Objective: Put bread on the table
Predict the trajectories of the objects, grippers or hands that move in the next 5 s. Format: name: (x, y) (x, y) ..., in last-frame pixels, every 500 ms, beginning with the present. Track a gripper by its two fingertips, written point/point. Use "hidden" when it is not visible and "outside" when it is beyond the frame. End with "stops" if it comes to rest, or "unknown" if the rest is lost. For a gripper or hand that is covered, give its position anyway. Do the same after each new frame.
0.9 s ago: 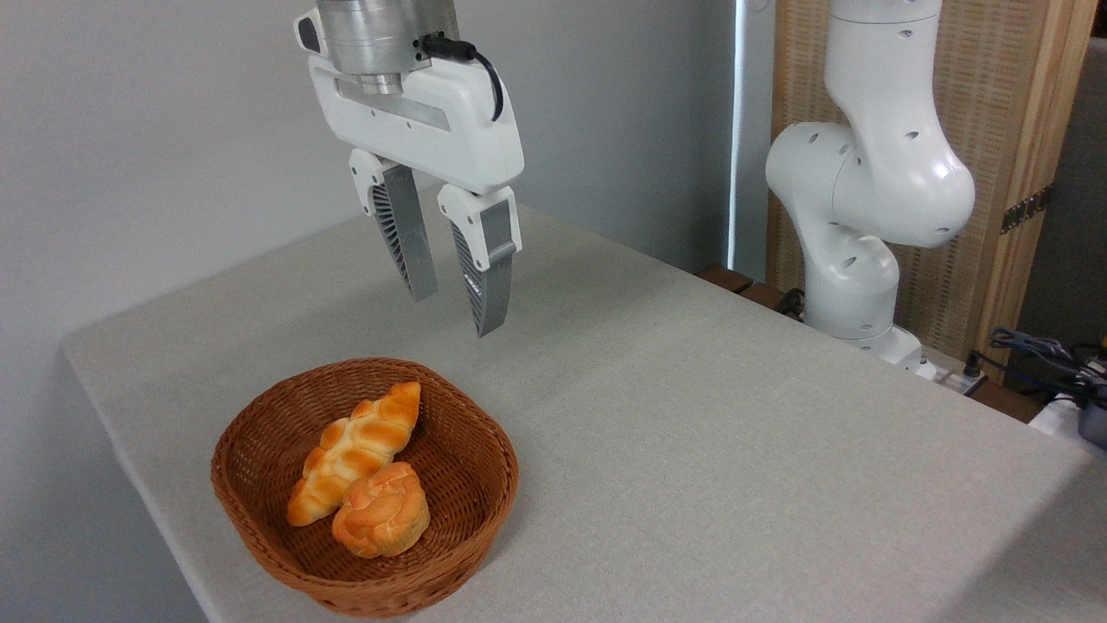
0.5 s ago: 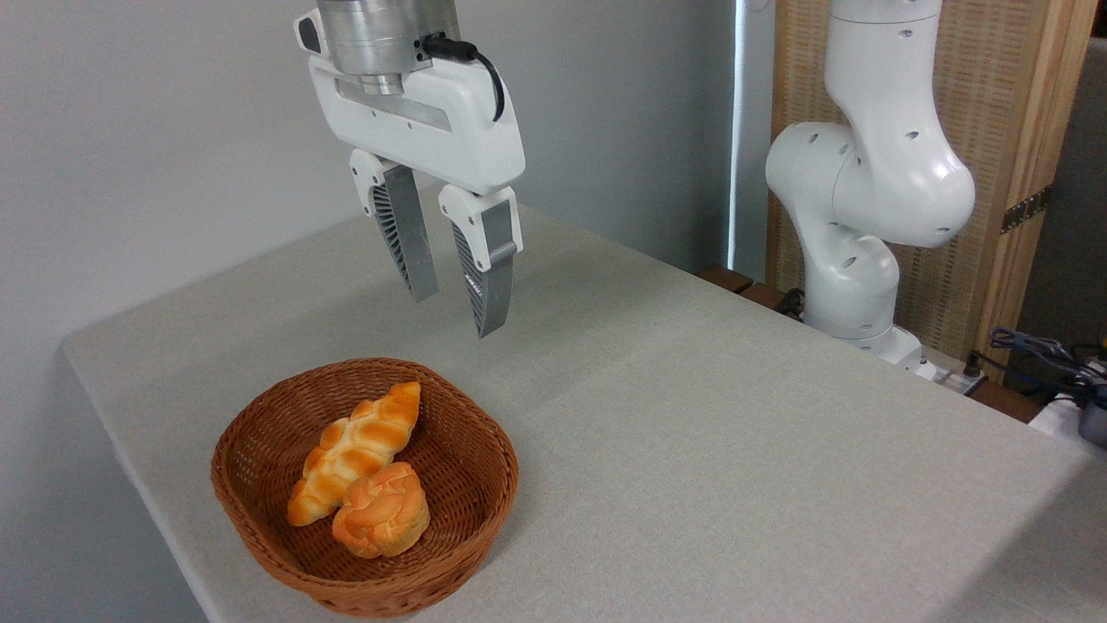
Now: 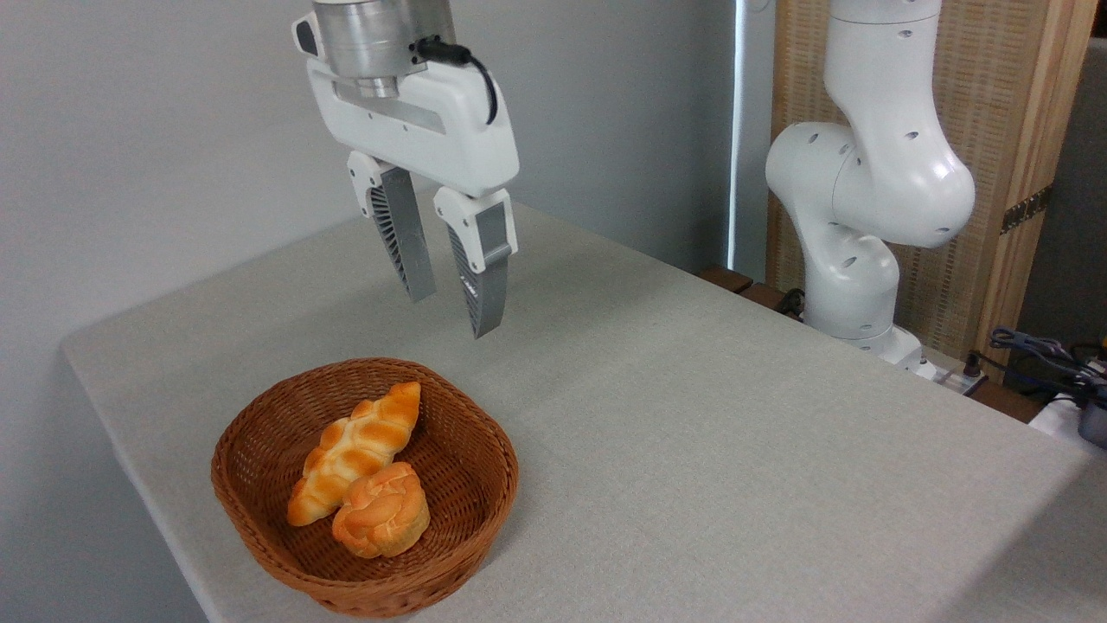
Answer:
long braided bread: (355, 452) (355, 452) (355, 452) (355, 452) (355, 452) (354, 453) (353, 455) (356, 453) (360, 435) (389, 384) (448, 340)
robot gripper: (424, 299)/(484, 334) (352, 349)/(395, 390) (316, 389)/(355, 430) (328, 408)/(380, 444) (334, 421)/(388, 455) (343, 431)/(396, 464) (352, 438)/(401, 469) (359, 436)/(388, 452) (362, 410)/(388, 423) (387, 359)/(411, 373) (443, 317)/(464, 331)

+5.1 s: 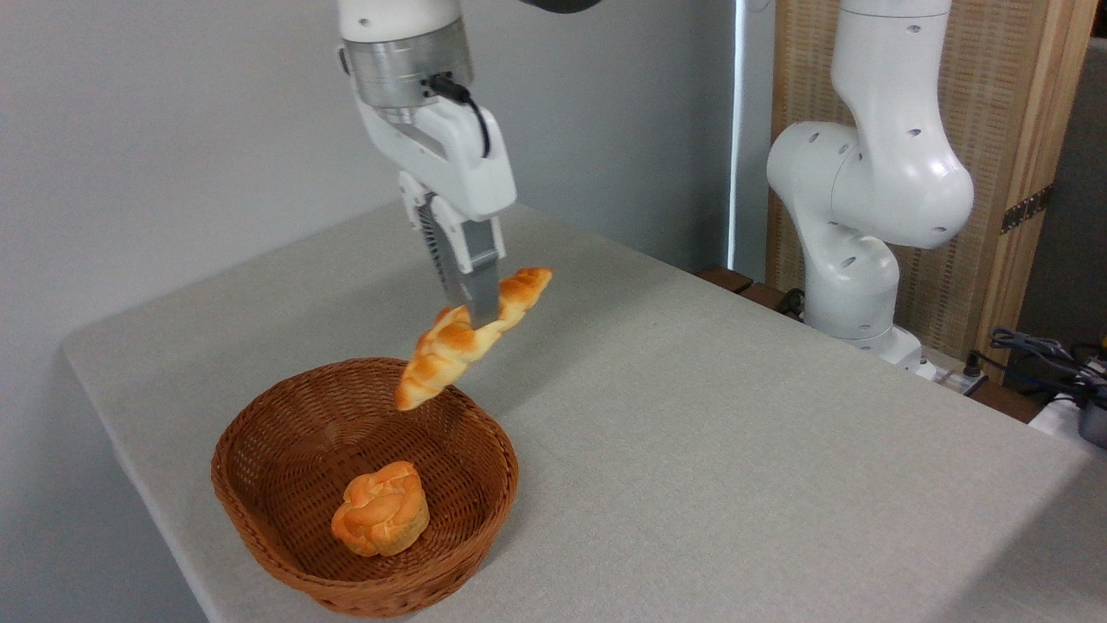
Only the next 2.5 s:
long braided bread: (469, 334) (573, 337) (567, 367) (586, 389) (593, 396) (593, 396)
robot gripper: (464, 311)/(484, 325) (569, 318)/(588, 332) (552, 324)/(569, 343) (530, 308)/(557, 334) (469, 267)/(518, 306) (431, 267)/(477, 306)

